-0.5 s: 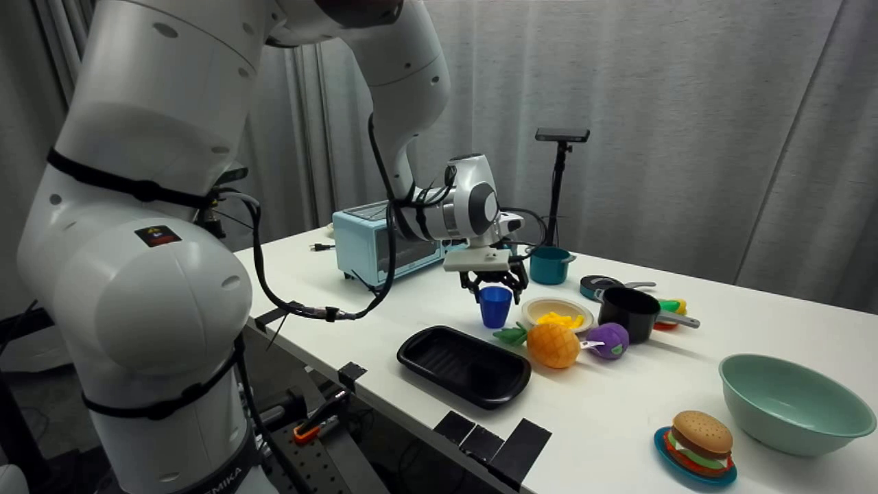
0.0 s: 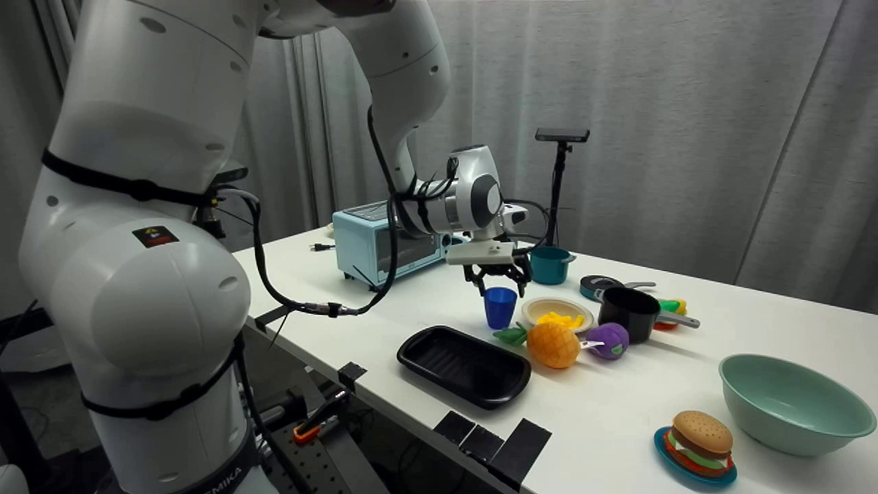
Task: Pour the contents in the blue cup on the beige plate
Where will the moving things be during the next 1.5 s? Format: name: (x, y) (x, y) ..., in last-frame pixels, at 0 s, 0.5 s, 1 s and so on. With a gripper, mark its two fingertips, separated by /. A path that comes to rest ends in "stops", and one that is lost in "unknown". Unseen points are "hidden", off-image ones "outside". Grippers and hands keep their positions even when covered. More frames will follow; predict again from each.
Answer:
gripper: (520, 294)/(485, 293) (519, 274)/(483, 271) (522, 256)/(485, 252) (519, 251)/(481, 247)

